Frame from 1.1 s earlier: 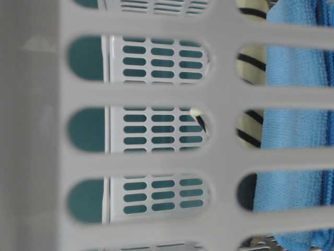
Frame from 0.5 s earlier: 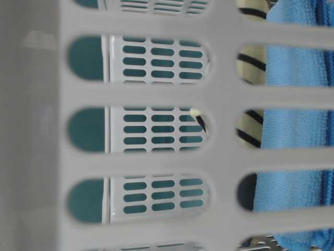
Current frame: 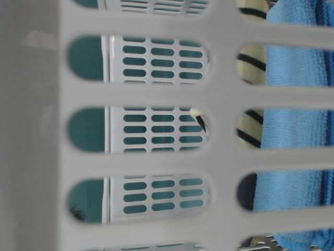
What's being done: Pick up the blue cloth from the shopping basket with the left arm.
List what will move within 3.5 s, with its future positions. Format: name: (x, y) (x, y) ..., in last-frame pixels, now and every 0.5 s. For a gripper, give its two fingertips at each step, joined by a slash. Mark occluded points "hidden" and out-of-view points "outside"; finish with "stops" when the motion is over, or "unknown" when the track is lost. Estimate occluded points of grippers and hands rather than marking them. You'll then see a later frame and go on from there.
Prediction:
black robot gripper: (82, 215)/(73, 207) (208, 136)/(191, 124) (303, 117)/(285, 130) outside outside outside outside outside

